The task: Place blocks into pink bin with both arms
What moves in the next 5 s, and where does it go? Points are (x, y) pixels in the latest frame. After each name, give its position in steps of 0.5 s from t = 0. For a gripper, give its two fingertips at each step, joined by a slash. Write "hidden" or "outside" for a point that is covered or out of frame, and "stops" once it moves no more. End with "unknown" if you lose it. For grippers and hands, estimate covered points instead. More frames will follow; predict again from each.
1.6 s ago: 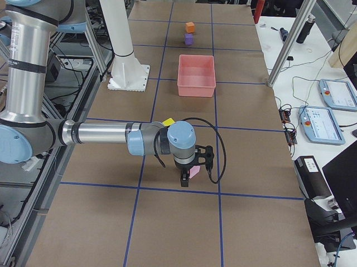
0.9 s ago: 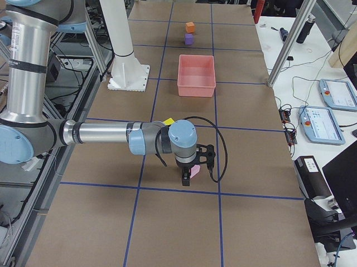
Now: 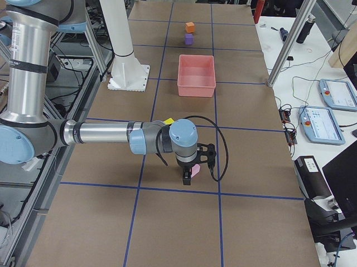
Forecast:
purple block: (189, 39) (189, 39) (189, 39) (189, 39) (189, 39) (189, 39) (190, 36) (190, 33) (193, 31) (196, 29) (194, 34)
robot's left gripper: outside (204, 7)/(205, 11) (192, 24)/(195, 29) (187, 31)/(189, 36) (186, 33)/(188, 39) (186, 35)/(189, 41) (188, 36)/(189, 39) (189, 31)/(191, 34) (191, 28)/(193, 31) (195, 26)/(198, 29) (191, 34)/(195, 36)
robot's right gripper: (189, 161)/(188, 180) (189, 160)/(189, 180) (189, 160)/(188, 180) (189, 161)/(188, 181) (189, 161)/(188, 181) (188, 161)/(187, 181) (190, 160)/(189, 179) (200, 143)/(202, 162) (203, 123)/(203, 141) (199, 111)/(202, 127) (191, 109)/(196, 122)

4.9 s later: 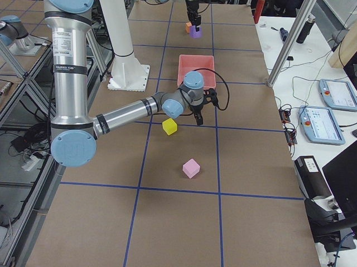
purple block: (195, 32) (191, 40) (187, 49) (184, 54) (184, 56) (183, 57) (188, 65) (196, 77) hidden hidden (200, 82)
yellow block: (170, 126) (170, 126) (170, 126) (170, 126) (170, 126) (170, 126) (170, 126) (173, 124) (185, 104) (193, 85) (197, 67)
robot's left gripper: (193, 30)/(197, 32) (186, 43)/(189, 46) (183, 49)/(186, 52) (183, 52)/(186, 55) (183, 53)/(186, 56) (182, 54)/(185, 57) (182, 56)/(185, 60) (182, 54)/(187, 59) (190, 47)/(195, 52) (198, 32)/(199, 39) (202, 19)/(201, 25)
robot's right gripper: (194, 110)/(199, 123) (184, 108)/(189, 120) (179, 111)/(185, 122) (175, 115)/(181, 127) (171, 117)/(177, 129) (168, 120)/(174, 131) (168, 121)/(173, 131) (171, 121)/(174, 128) (180, 104)/(183, 113) (197, 69)/(197, 78) (199, 57)/(199, 65)

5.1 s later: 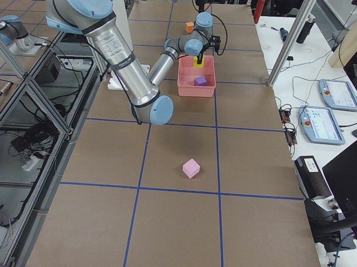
orange block: (190, 27) (190, 27) (190, 27) (190, 27) (190, 27) (190, 27) (190, 27) (191, 27) (197, 23) (203, 19) (204, 25)
yellow block: (199, 62) (198, 61) (198, 59) (197, 60) (198, 63) (199, 69) (199, 70) (199, 70) hidden hidden hidden
robot's left gripper: (202, 16)/(201, 22) (198, 10)/(197, 17) (196, 13)/(197, 18) (194, 15)/(197, 20) (192, 20)/(195, 25) (190, 21)/(193, 27) (189, 23)/(191, 28) (189, 25)/(190, 28) (189, 20)/(191, 24) (199, 16)/(202, 19) (205, 21)/(209, 23)
robot's right gripper: (199, 56)/(199, 63) (199, 53)/(199, 60) (199, 54)/(198, 61) (197, 56)/(197, 62) (197, 56)/(197, 63) (197, 55)/(197, 64) (197, 55)/(197, 65) (198, 55)/(197, 65) (203, 57)/(202, 68) (207, 78)/(208, 89) (205, 106)/(210, 118)

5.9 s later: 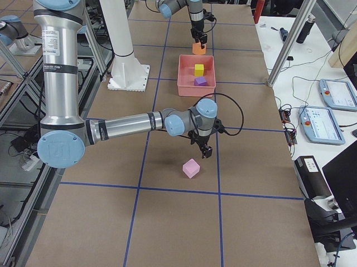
orange block: (199, 48) (197, 51) (195, 53) (194, 56) (194, 56) (194, 56) (191, 65) (188, 75) stops
pink block: (191, 168) (191, 168) (191, 168) (191, 168) (191, 168) (191, 168) (197, 157) (203, 143) (202, 113) (199, 80) (195, 70)
robot's left gripper: (197, 46)/(202, 49) (194, 50)/(199, 54) (192, 52)/(197, 55) (192, 52)/(197, 56) (192, 53)/(197, 56) (193, 53)/(197, 56) (192, 52)/(197, 56) (191, 44)/(196, 50) (200, 30)/(202, 37) (210, 9)/(208, 17) (211, 5)/(209, 12)
robot's right gripper: (193, 143)/(203, 156) (191, 158)/(201, 171) (190, 160)/(201, 173) (189, 160)/(200, 173) (187, 159)/(198, 172) (186, 161)/(196, 173) (191, 159)/(197, 167) (199, 142)/(205, 151) (209, 99)/(211, 108) (203, 67)/(203, 74) (195, 63)/(194, 70)

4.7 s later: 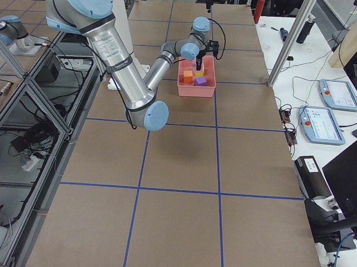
pink block: (198, 66) (193, 73) (189, 79) (185, 85) stops
robot's left gripper: (211, 6)/(208, 13) (211, 5)/(209, 12) (211, 5)/(208, 12) outside/(210, 4) outside outside stops
robot's right gripper: (199, 63)/(199, 70) (193, 65)/(193, 72) (194, 63)/(193, 74) (203, 70)/(203, 81) (209, 104)/(215, 117) (208, 141)/(214, 159) (199, 170)/(204, 189) (197, 174)/(201, 194) (198, 173)/(202, 192) (200, 173)/(204, 192) (201, 171)/(205, 191)

